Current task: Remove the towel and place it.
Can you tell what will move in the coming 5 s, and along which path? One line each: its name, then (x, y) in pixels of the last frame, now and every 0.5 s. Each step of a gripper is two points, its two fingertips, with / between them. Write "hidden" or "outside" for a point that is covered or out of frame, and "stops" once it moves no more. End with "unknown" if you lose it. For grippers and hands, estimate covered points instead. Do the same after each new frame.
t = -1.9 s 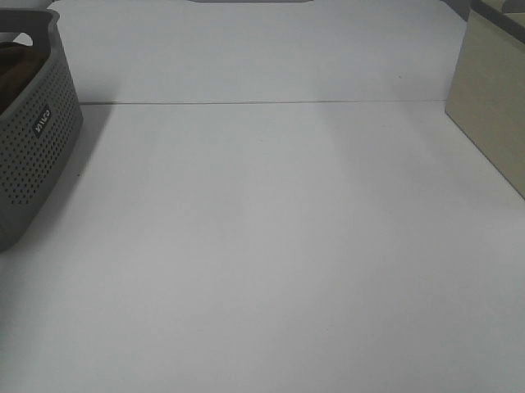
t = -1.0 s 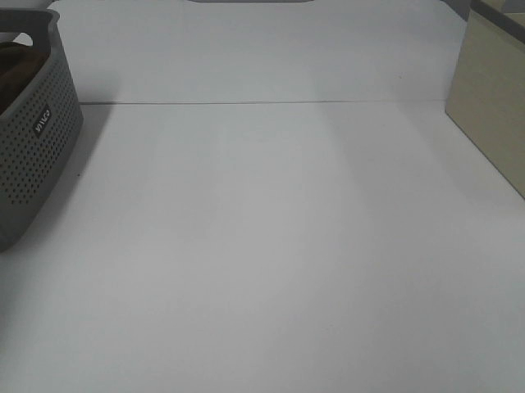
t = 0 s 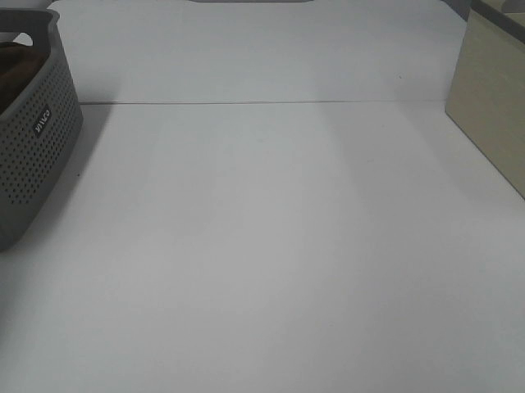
brown towel: (16, 72) (16, 70) (19, 57) (63, 52) (145, 61) (183, 64) (186, 61) (191, 62) (199, 68) (204, 67) (162, 56)
right gripper: outside outside outside outside (420, 97)/(450, 57) (359, 76)/(382, 37) (291, 82)/(310, 36) (267, 102)/(284, 59) (269, 85)/(275, 69) (281, 74)/(283, 66) outside

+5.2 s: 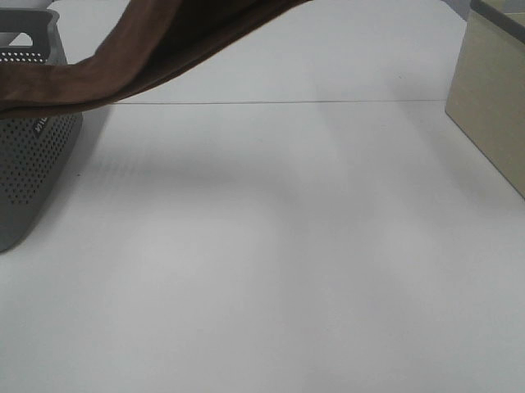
brown towel: (135, 51) (304, 82) (287, 73) (268, 56) (276, 56) (283, 60) (289, 64) (292, 67) (282, 71) (271, 92) (279, 141)

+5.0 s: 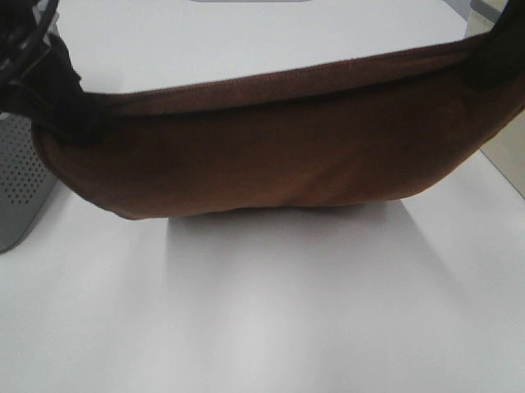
brown towel: (279, 141) (276, 212) (295, 262) (295, 274) stops
left gripper: (89, 139)/(97, 134) (75, 267)/(85, 262) outside outside outside outside outside outside (166, 211)/(229, 230) (150, 177)/(209, 183) (145, 147)/(196, 140)
right gripper: (466, 77)/(472, 83) (467, 255)/(475, 261) (504, 354)/(512, 359) outside outside outside outside (407, 341)/(464, 340) (407, 234)/(462, 240) (395, 128)/(441, 139) (375, 112)/(414, 121)

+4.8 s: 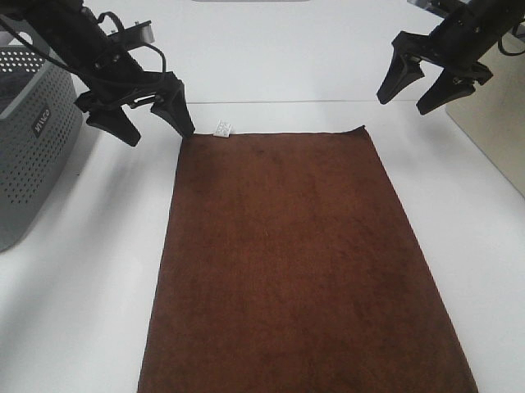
brown towel: (294, 277) (294, 277) (294, 277) (294, 277) (294, 277) (294, 277) (293, 275) (284, 264) (276, 253) (273, 245) (273, 244)
left gripper: (135, 143)/(189, 135) (159, 151)/(206, 146) (165, 150)/(212, 143) (176, 150)/(221, 141) (200, 153)/(242, 148) (204, 155)/(229, 153) (212, 156)/(217, 154) (207, 128)/(211, 126) (201, 102)/(206, 99) (200, 89)/(205, 86) (201, 90)/(206, 87)
right gripper: (382, 102)/(422, 112) (364, 126)/(404, 134) (363, 136)/(402, 147) (359, 136)/(398, 145) (315, 138)/(353, 140) (327, 141)/(351, 142) (344, 141)/(349, 142) (344, 120)/(348, 120) (343, 99)/(347, 100) (340, 87)/(344, 88) (338, 83)/(343, 85)

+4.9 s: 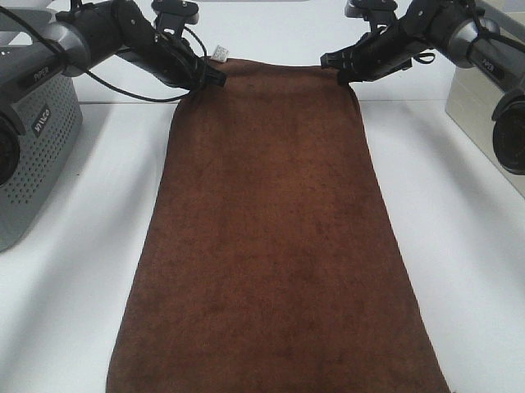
brown towel: (273, 243) (273, 248) (273, 250) (272, 251) (272, 252) (272, 252) (272, 255) (271, 255) (269, 254) (267, 253) (265, 252)
left gripper: (201, 88)/(206, 85) (202, 101)/(206, 97) (202, 108)/(207, 104) (202, 112)/(207, 109) (202, 116)/(207, 113) (201, 120)/(207, 117) (197, 122)/(210, 116) (195, 120)/(211, 115) (190, 120)/(207, 114) (186, 120)/(203, 113) (182, 120)/(199, 113)
right gripper: (339, 82)/(343, 84) (336, 91)/(340, 93) (335, 96)/(339, 98) (335, 99)/(339, 101) (335, 100)/(339, 102) (334, 101)/(339, 103) (330, 98)/(344, 105) (335, 93)/(349, 99) (334, 94)/(347, 100) stops

